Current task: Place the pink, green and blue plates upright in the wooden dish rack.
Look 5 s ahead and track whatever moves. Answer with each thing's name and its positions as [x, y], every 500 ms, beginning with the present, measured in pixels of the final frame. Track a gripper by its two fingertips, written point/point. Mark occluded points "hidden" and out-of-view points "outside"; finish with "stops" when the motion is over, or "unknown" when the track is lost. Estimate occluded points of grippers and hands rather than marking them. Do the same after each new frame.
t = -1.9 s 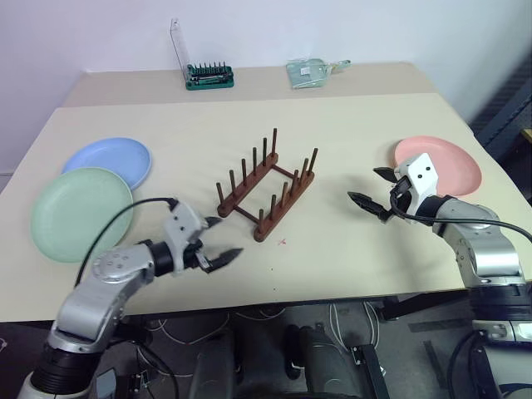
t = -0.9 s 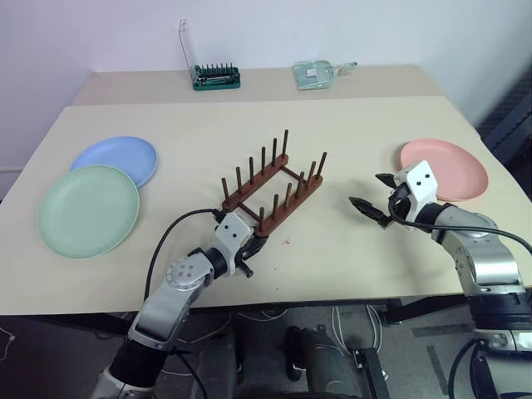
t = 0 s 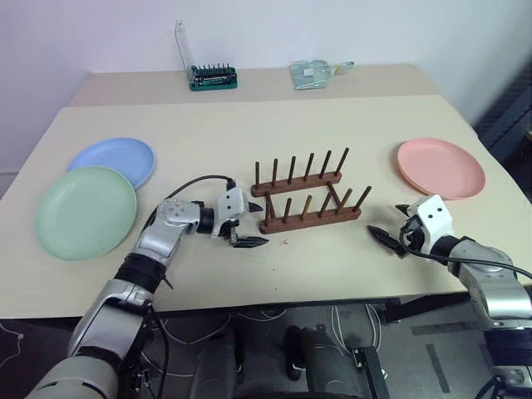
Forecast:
wooden dish rack: [306, 195] [304, 190] [303, 177] [303, 167] [299, 165] [295, 164] [296, 164] stops
pink plate: [441, 168] [438, 169] [438, 171] [440, 171] [436, 168] [430, 119] [400, 81] [359, 96] [351, 119] [342, 132] [346, 133]
left gripper: [263, 209]/[269, 240] [263, 214]/[268, 231] [267, 208]/[272, 211] [261, 200]/[265, 202] [301, 219]/[304, 222] [305, 223]/[307, 226] [297, 218]/[299, 221] [292, 214]/[294, 216] [286, 199]/[290, 202] [202, 136]/[215, 135] [34, 163]/[43, 153]
right gripper: [395, 206]/[367, 226] [369, 208]/[353, 220] [340, 202]/[335, 205] [351, 196]/[344, 203] [405, 184]/[400, 192] [410, 139]/[404, 146] [392, 91]/[384, 94] [365, 90]/[360, 93] [388, 78]/[372, 79] [364, 70]/[339, 102] [271, 138]/[260, 183]

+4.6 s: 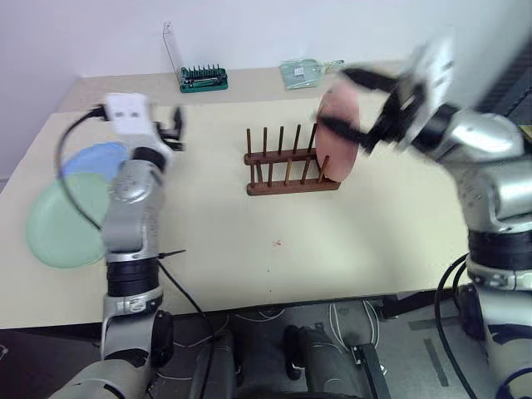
wooden dish rack: [293, 164] [300, 164] [303, 164] [304, 165] [303, 164] [301, 164] [303, 164] [301, 164] stops
pink plate: [338, 131] [347, 133] [350, 135] [352, 135] [350, 134] [348, 134] [349, 134] [346, 133] stops
green plate: [76, 220] [86, 215] [91, 214] [125, 172] [194, 109] [242, 94] [271, 66] [288, 71] [305, 96] [304, 129] [305, 132]
blue plate: [101, 172] [108, 167] [109, 162] [110, 162] [110, 166] [109, 168] [111, 167] [107, 168] [103, 169] stops
left gripper: [162, 110]/[179, 106] [38, 172]/[45, 165] [60, 219]/[59, 225] [90, 190]/[86, 202] [143, 116]/[140, 124] [173, 116]/[175, 122] [155, 140]/[169, 143] [205, 187]/[220, 196] [232, 206]/[245, 218] [239, 209]/[251, 222] [227, 187]/[244, 198]
right gripper: [341, 71]/[316, 118] [270, 139]/[260, 184] [269, 146]/[259, 189] [265, 147]/[257, 193] [253, 140]/[251, 178] [258, 125]/[258, 143] [279, 89]/[273, 97] [293, 82]/[287, 84] [307, 97]/[301, 99] [302, 109]/[296, 111] [323, 72]/[295, 103]

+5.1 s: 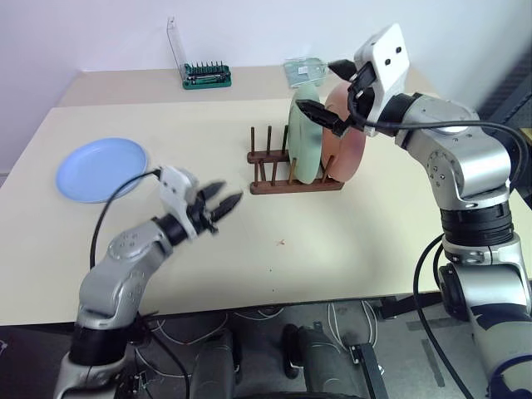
blue plate: [101, 170] [103, 168] [113, 165] [138, 148] [184, 110] [231, 72] [236, 59] [242, 47] [244, 50] [248, 82] [266, 100]
left gripper: [225, 183]/[243, 194] [90, 149]/[94, 161] [86, 184]/[83, 195] [105, 166]/[103, 174] [143, 124]/[140, 132] [180, 82]/[177, 90] [170, 109]/[169, 114] [153, 152]/[163, 150] [159, 179]/[177, 179] [198, 193]/[216, 203] [209, 196]/[226, 207]
right gripper: [327, 65]/[295, 101] [260, 102]/[242, 153] [250, 122]/[235, 171] [250, 120]/[239, 165] [247, 117]/[244, 150] [243, 114]/[249, 136] [239, 96]/[239, 104] [234, 65]/[229, 70] [234, 49]/[226, 52] [245, 35]/[237, 37] [265, 49]/[259, 52]

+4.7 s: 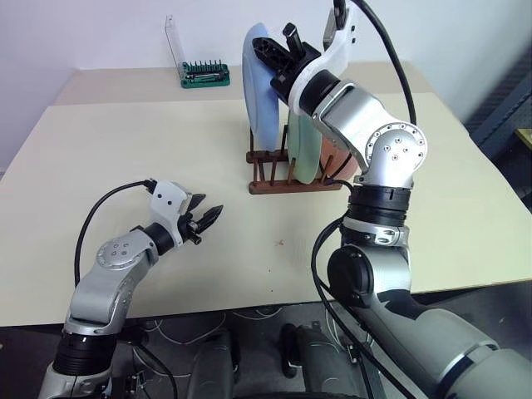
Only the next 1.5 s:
blue plate: [261, 87] [269, 109] [263, 135] [263, 135]
right gripper: [258, 38]/[252, 41] [270, 57]/[263, 59] [263, 81]/[253, 85] [259, 17]/[246, 21]

